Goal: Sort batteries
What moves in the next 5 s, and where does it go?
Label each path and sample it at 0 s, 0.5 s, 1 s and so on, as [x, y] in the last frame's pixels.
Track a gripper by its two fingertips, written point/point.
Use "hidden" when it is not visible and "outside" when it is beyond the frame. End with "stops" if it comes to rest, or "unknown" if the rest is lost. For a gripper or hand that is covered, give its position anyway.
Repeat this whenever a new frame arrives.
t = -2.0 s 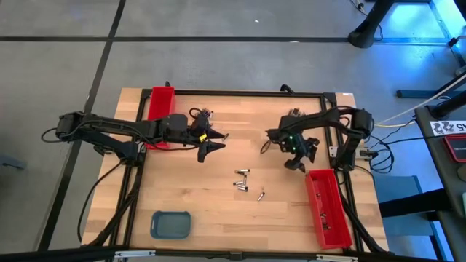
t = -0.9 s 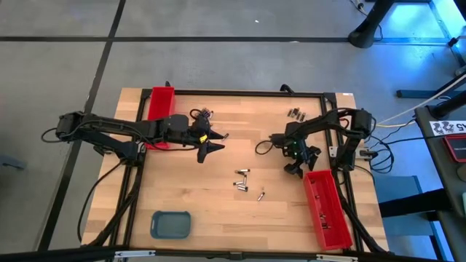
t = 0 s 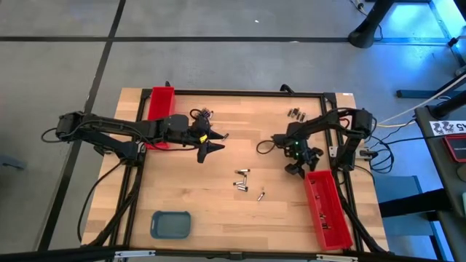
silver and black battery: [245, 170] [245, 170] [245, 170] [245, 170] [245, 170] hidden hidden hidden hidden hidden [249, 161]
silver and black battery: [240, 172] [240, 172] [240, 172] [240, 172] [240, 172] hidden hidden hidden hidden hidden [234, 113]
robot's left gripper: [223, 138]/[225, 146] [223, 138]/[225, 146] [223, 138]/[225, 146] [223, 138]/[225, 146] [223, 138]/[225, 146] [223, 138]/[225, 146] [223, 140]/[225, 146] [223, 140]/[224, 147] [204, 132]/[207, 138] [228, 121]/[227, 131] [239, 114]/[240, 123]
robot's right gripper: [305, 179]/[314, 173] [308, 182]/[318, 176] [311, 179]/[315, 176] [298, 173]/[298, 173] [266, 161]/[267, 159] [237, 176]/[237, 167] [237, 175]/[237, 169] [239, 173]/[239, 171] [231, 151]/[231, 150] [233, 113]/[233, 113] [234, 111]/[234, 110]

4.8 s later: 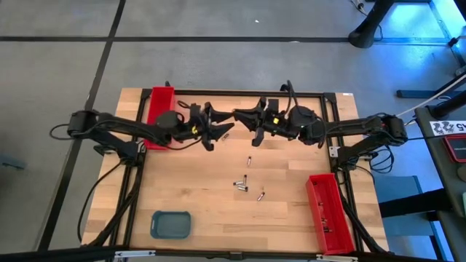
silver and black battery: [234, 113] [234, 113] [233, 119] [234, 130] [232, 130] [258, 132] hidden hidden hidden hidden hidden
robot's left gripper: [234, 115]/[235, 124] [240, 117]/[241, 122] [238, 123]/[238, 123] [237, 131]/[237, 132] [237, 133]/[237, 134] [235, 132]/[236, 140] [234, 125]/[236, 134] [233, 122]/[236, 130] stops
robot's right gripper: [234, 111]/[234, 110] [234, 112]/[234, 111] [232, 119]/[232, 118] [231, 135]/[232, 130] [231, 133]/[231, 133] [257, 134]/[257, 133] [314, 202]/[314, 202] [325, 203]/[325, 203] [320, 197]/[320, 196] stops

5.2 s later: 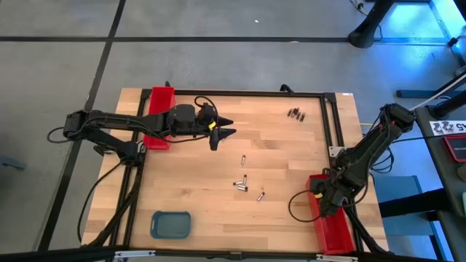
robot's left gripper: [233, 122]/[236, 129] [233, 122]/[236, 130] [231, 127]/[233, 134] [230, 128]/[232, 135] [229, 129]/[231, 136] [223, 130]/[227, 136] [217, 129]/[222, 133] [219, 130]/[226, 137] [222, 130]/[228, 135] [223, 137]/[224, 138] [225, 138]/[226, 138]
robot's right gripper: [320, 199]/[321, 196] [322, 206]/[322, 202] [299, 187]/[301, 183] [288, 179]/[289, 176] [302, 179]/[302, 178] [259, 150]/[259, 149] [250, 140]/[251, 139] [249, 145]/[250, 144] stops

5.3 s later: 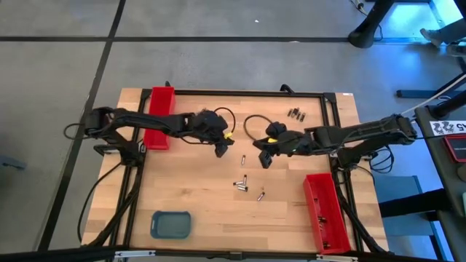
gray and black battery: hidden hidden [243, 124] [244, 124] [259, 141] [279, 171] hidden hidden hidden hidden hidden
robot's left gripper: [233, 141]/[233, 142] [244, 121]/[244, 121] [243, 121]/[243, 122] [244, 124]/[243, 124] [245, 122]/[244, 127] [245, 124]/[244, 130] [244, 120]/[244, 125] stops
robot's right gripper: [253, 143]/[254, 143] [256, 144]/[257, 142] [236, 132]/[238, 127] [237, 127]/[238, 126] [250, 131]/[250, 131] [311, 206]/[311, 205] [331, 216]/[331, 215] [325, 214]/[326, 213] [325, 218]/[325, 216] [326, 218]/[326, 217] [328, 221]/[328, 220]

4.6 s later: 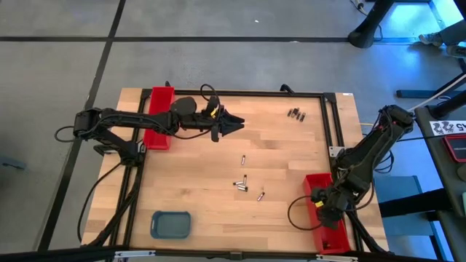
robot's left gripper: [244, 121]/[244, 126] [244, 121]/[244, 126] [244, 121]/[244, 126] [244, 121]/[244, 126] [244, 121]/[244, 126] [245, 134]/[244, 140] [244, 152]/[243, 158] [243, 153]/[243, 158] [243, 153]/[243, 158] [242, 155]/[242, 161] [237, 158]/[237, 163]
robot's right gripper: [326, 217]/[327, 216] [328, 225]/[328, 224] [326, 229]/[326, 228] [326, 230]/[326, 226] [322, 225]/[322, 221] [293, 144]/[297, 142] [301, 122]/[309, 122] [301, 118]/[309, 118] [299, 118]/[306, 118] [299, 117]/[305, 117] [303, 119]/[303, 119]

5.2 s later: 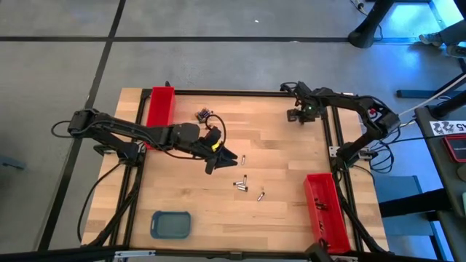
black and copper battery: hidden hidden hidden [253, 136] [239, 132] [231, 130] [231, 132] [232, 133] hidden hidden hidden
robot's left gripper: [237, 158]/[237, 163] [238, 154]/[238, 159] [236, 152]/[236, 158] [226, 125]/[227, 132] [232, 121]/[231, 133] [233, 123]/[233, 130] [234, 129]/[234, 131] [232, 134]/[232, 136] [187, 183]/[188, 185] [174, 214]/[175, 216] [177, 227]/[177, 230]
robot's right gripper: [301, 123]/[302, 123] [295, 133]/[299, 132] [293, 140]/[294, 139] [254, 141]/[255, 140] [233, 133]/[233, 132] [229, 135]/[230, 133] [229, 136]/[230, 134] [232, 138]/[234, 132] [234, 133]/[236, 125] stops

